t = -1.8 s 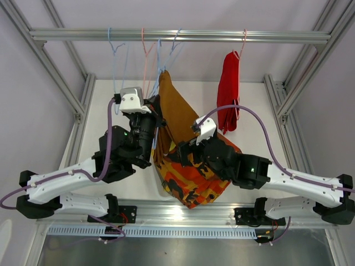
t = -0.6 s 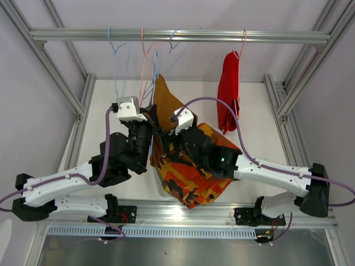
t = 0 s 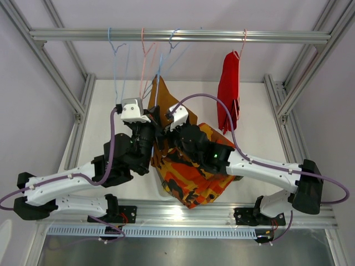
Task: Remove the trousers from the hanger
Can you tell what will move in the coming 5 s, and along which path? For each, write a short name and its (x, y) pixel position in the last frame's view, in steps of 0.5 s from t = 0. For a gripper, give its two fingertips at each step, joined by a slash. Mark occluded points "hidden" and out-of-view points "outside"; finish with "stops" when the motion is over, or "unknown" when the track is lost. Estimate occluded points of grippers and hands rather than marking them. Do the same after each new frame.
brown trousers: (168, 120) (167, 120) (167, 120) (169, 122) (174, 124) (179, 124) (184, 125) (192, 131) (199, 121) (208, 117) (203, 130)
blue wire hanger: (156, 106) (156, 107) (157, 108) (157, 111) (156, 112) (158, 112) (160, 114) (168, 119) (169, 132) (160, 143) (153, 146)
robot's left gripper: (157, 106)/(157, 106) (159, 108)/(159, 108) (159, 111)/(159, 111) (159, 115)/(159, 115) (156, 123)/(156, 123) (153, 126)/(153, 126) (151, 133)/(151, 133) (158, 137)/(158, 137) (158, 141)/(158, 141) (150, 147)/(150, 147) (143, 151)/(143, 151)
robot's right gripper: (154, 133)/(172, 123) (153, 127)/(169, 118) (159, 122)/(162, 120) (163, 120)/(165, 119) (179, 118)/(181, 117) (186, 115)/(188, 114) (192, 115)/(194, 114) (192, 123)/(193, 122) (201, 118)/(203, 117) (220, 104)/(222, 103) (211, 123)/(213, 122)

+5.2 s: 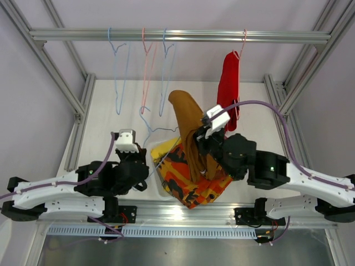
brown trousers: (196, 137) (166, 150) (178, 153) (191, 157) (195, 158) (197, 159) stops
blue wire hanger: (152, 146) (142, 150) (141, 150) (141, 150) (140, 151) (141, 155) (139, 159) (135, 162) (133, 161) (143, 146) (160, 121)
robot's left gripper: (145, 149)/(145, 149) (140, 149)/(140, 149) (139, 150)/(139, 150) (138, 153)/(138, 153) (134, 157)/(134, 157) (134, 160)/(134, 160) (132, 159)/(132, 159) (128, 164)/(128, 164) (127, 163)/(127, 163) (130, 150)/(130, 150) (151, 117)/(151, 117)
robot's right gripper: (191, 128)/(193, 127) (165, 136)/(167, 135) (208, 148)/(210, 148) (217, 149)/(237, 144) (198, 139)/(203, 136) (203, 170)/(203, 170) (202, 163)/(203, 163) (192, 152)/(194, 152) (193, 156)/(193, 156) (194, 158)/(194, 158) (195, 160)/(203, 155)

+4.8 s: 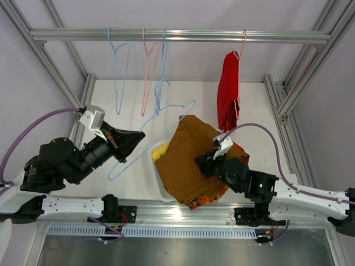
blue wire hanger: (153, 129) (174, 105) (193, 80) (194, 72) (195, 71) (197, 71) (199, 71) stops
robot's left gripper: (145, 132)/(145, 132) (179, 97)/(179, 97) (190, 77)/(190, 77) (192, 71)/(192, 71) (192, 77)/(192, 77) (196, 75)/(196, 75) (196, 90)/(197, 90) (181, 92)/(199, 95) (180, 83)/(202, 88) (216, 77)/(237, 84) (230, 82)/(248, 87)
robot's right gripper: (195, 158)/(197, 157) (196, 161)/(206, 155) (202, 160)/(202, 160) (201, 165)/(201, 165) (200, 166)/(200, 166) (200, 165)/(200, 165) (199, 167)/(201, 165) (190, 163)/(203, 153) (214, 125)/(239, 118) (263, 119)/(291, 122) (260, 128)/(288, 130)

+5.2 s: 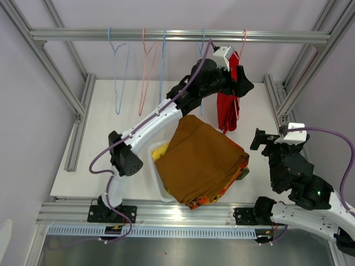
red trousers: (229, 93) (229, 93) (230, 92) (230, 90) (239, 87) (236, 93) (234, 94) (233, 89) (225, 82) (209, 89) (191, 110)
pink wire hanger: (239, 76) (240, 76) (240, 76) (239, 74) (240, 72) (239, 70) (237, 68) (233, 61) (215, 53) (191, 61) (170, 82)
robot's left gripper: (235, 81)/(252, 86) (246, 80)/(253, 82) (247, 81)/(254, 83) (249, 84)/(250, 85) (245, 83)/(245, 83) (241, 79)/(241, 79) (238, 76)/(238, 76) (234, 65)/(234, 65) (216, 60)/(216, 60) (184, 54)/(184, 54) (162, 89)/(162, 89)
robot's right gripper: (258, 128)/(285, 130) (254, 128)/(282, 129) (253, 128)/(280, 129) (253, 128)/(280, 129) (253, 129)/(280, 130) (251, 130)/(278, 130) (249, 130)/(276, 130) (250, 130)/(275, 130) (249, 131)/(275, 130) (246, 132)/(272, 130) (234, 130)/(259, 126)

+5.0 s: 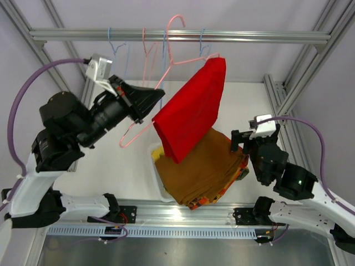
blue wire hanger: (200, 71) (193, 68) (190, 56) (189, 47) (191, 44) (192, 46) (193, 54) (193, 69) (196, 71) (198, 71) (195, 71)
red trousers: (191, 110) (174, 111) (180, 111) (178, 112) (176, 113) (173, 114) (171, 115) stops
pink wire hanger: (170, 83) (153, 92) (172, 94) (171, 97) (171, 100) (168, 103) (165, 103) (164, 103) stops
robot's left gripper: (162, 89)/(162, 89) (152, 100)/(152, 100) (170, 99)/(170, 99) (172, 103)/(172, 103) (172, 105)/(172, 105) (170, 107)/(170, 107) (165, 106)/(165, 106) (165, 106)/(165, 106) (165, 106)/(165, 106) (164, 107)/(164, 107) (164, 109)/(164, 109)
robot's right gripper: (234, 130)/(259, 126) (229, 122)/(254, 118) (199, 136)/(222, 126) (176, 142)/(198, 130) (167, 136)/(188, 124) (162, 134)/(183, 123) (168, 133)/(187, 124) (165, 135)/(184, 124) (158, 138)/(176, 127) (157, 130)/(176, 120) (158, 127)/(177, 118)

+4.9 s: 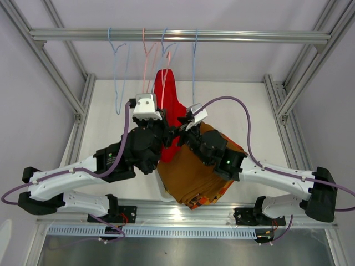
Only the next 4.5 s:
red trousers: (170, 116) (169, 116) (167, 117) (170, 133) (181, 137) (194, 133) (198, 130) (191, 129) (178, 132) (164, 136)
pink wire hanger: (163, 105) (162, 107) (160, 111) (160, 114) (163, 119) (163, 133) (158, 145) (146, 148) (136, 144) (127, 140)
robot's left gripper: (164, 108)/(164, 108) (164, 111)/(164, 111) (163, 116)/(163, 116) (157, 119)/(157, 119) (155, 131)/(155, 131) (149, 145)/(149, 145) (147, 153)/(147, 153) (138, 156)/(138, 156) (129, 154)/(129, 154) (119, 152)/(119, 152)
robot's right gripper: (159, 127)/(178, 118) (160, 123)/(167, 120) (164, 121)/(164, 121) (171, 127)/(171, 127) (188, 124)/(188, 124) (202, 117)/(202, 117) (206, 108)/(207, 108) (199, 107)/(200, 106) (188, 111)/(189, 110) (164, 118)/(165, 118)

